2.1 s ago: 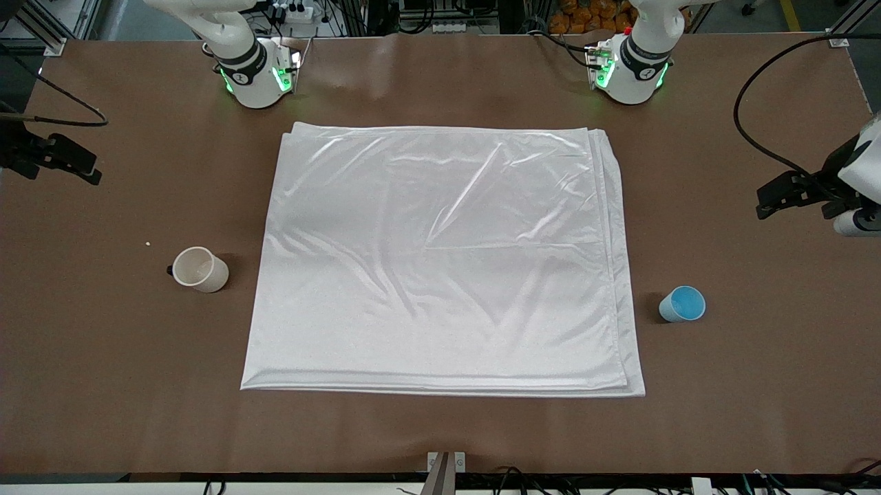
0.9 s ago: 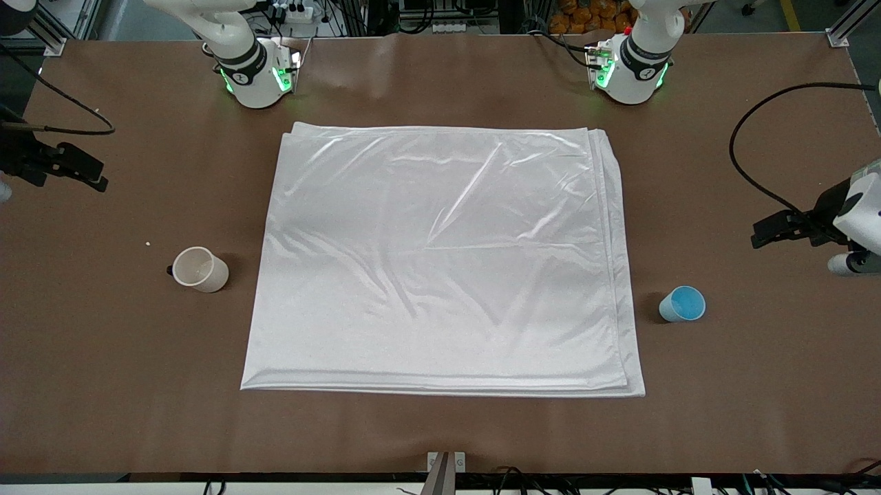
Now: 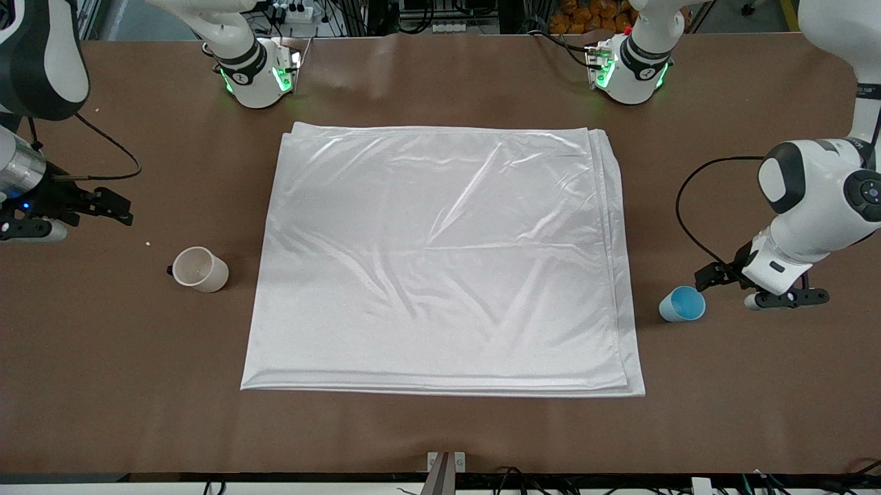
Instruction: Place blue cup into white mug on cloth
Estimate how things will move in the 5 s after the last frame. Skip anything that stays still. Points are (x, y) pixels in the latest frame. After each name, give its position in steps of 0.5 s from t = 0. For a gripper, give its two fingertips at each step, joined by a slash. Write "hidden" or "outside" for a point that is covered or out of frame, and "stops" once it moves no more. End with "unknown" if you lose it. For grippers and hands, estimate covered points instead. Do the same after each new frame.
blue cup: (683, 304) (683, 304) (683, 304) (683, 304) (685, 307) (687, 312) (685, 309) (683, 306) (681, 304) (675, 302) (649, 294)
robot's left gripper: (699, 288)/(739, 285) (690, 301)/(728, 298) (680, 302)/(716, 300) (682, 306)/(705, 304) (689, 309)/(690, 309) (702, 320)/(704, 320) (710, 313)/(712, 313) (689, 310)/(691, 310) (698, 312)/(700, 312) (689, 313)/(692, 314) (657, 299)/(659, 300)
robot's right gripper: (80, 221)/(128, 221) (106, 240)/(151, 227) (120, 261)/(160, 237) (129, 287)/(158, 254) (149, 297)/(163, 261) (154, 295)/(162, 259) (157, 287)/(163, 251) (176, 287)/(180, 252) (170, 285)/(175, 251) (175, 273)/(177, 257) (174, 280)/(175, 272)

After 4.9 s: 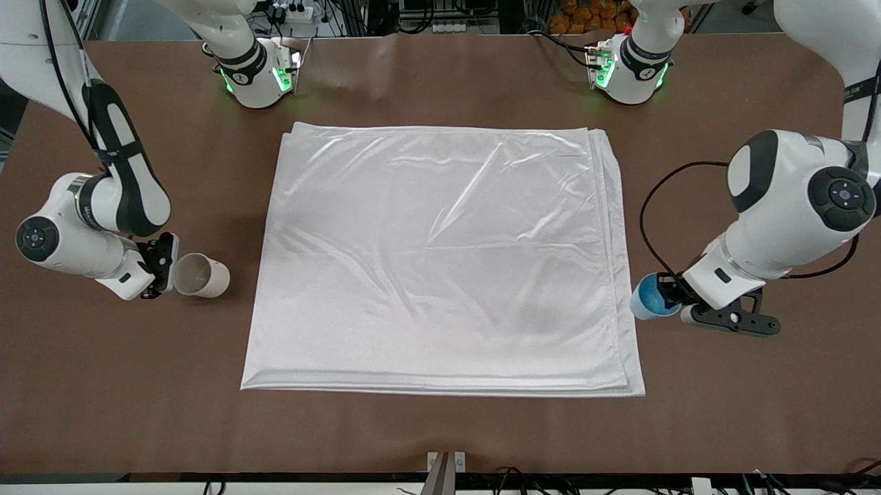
white mug: (201, 275) (172, 265) (222, 267) (278, 265) (343, 258) (407, 250) (420, 247) stops
blue cup: (655, 296) (625, 286) (622, 286) (620, 286) (622, 287) (624, 287) (624, 287) (617, 286) (535, 247) (463, 224) (438, 229)
robot's left gripper: (667, 305)/(670, 305) (637, 292)/(639, 292) (632, 290)/(634, 290) (633, 292)/(635, 292) (634, 292)/(637, 292) (634, 292)/(637, 292) (634, 292)/(636, 292) (627, 291)/(629, 291) (555, 254)/(557, 254) (473, 215)/(475, 215) (440, 228)/(442, 227)
robot's right gripper: (174, 278)/(175, 271) (146, 270)/(147, 262) (179, 274)/(180, 266) (257, 275)/(258, 267) (340, 261)/(341, 254) (376, 254)/(377, 247) (387, 251)/(388, 244) (382, 264)/(385, 245) (338, 274)/(349, 237) (245, 237)/(274, 200) (180, 224)/(224, 191)

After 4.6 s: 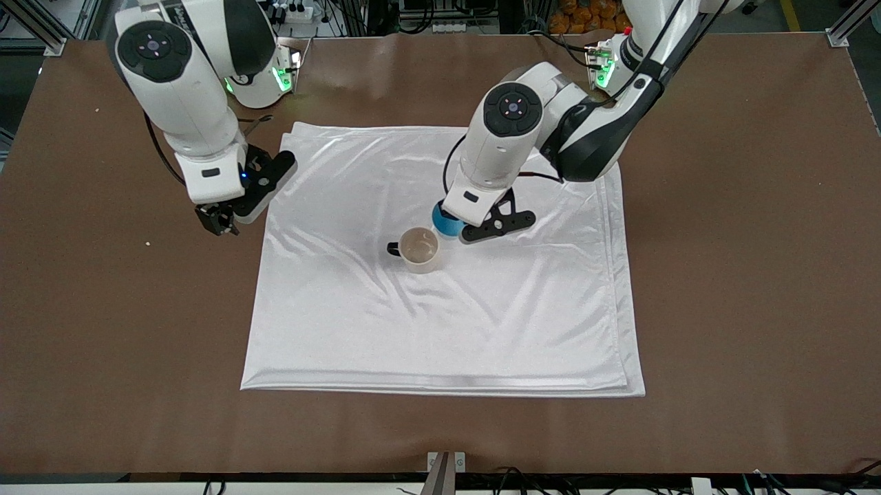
blue cup: (449, 220) (435, 232) (421, 244) stops
robot's left gripper: (464, 218)/(466, 218) (437, 231)/(438, 230) (429, 245)/(431, 244) (427, 243)/(429, 243) (417, 245)/(438, 240) (434, 260)/(476, 252) (528, 270)/(578, 263) (602, 271)/(654, 266) (680, 268)/(733, 261) (724, 248)/(781, 243) (732, 234)/(790, 231)
robot's right gripper: (234, 230)/(266, 194) (168, 226)/(214, 193) (132, 219)/(183, 188) (91, 209)/(151, 186) (90, 198)/(151, 192) (78, 197)/(134, 199) (62, 189)/(117, 195) (55, 185)/(111, 191) stops

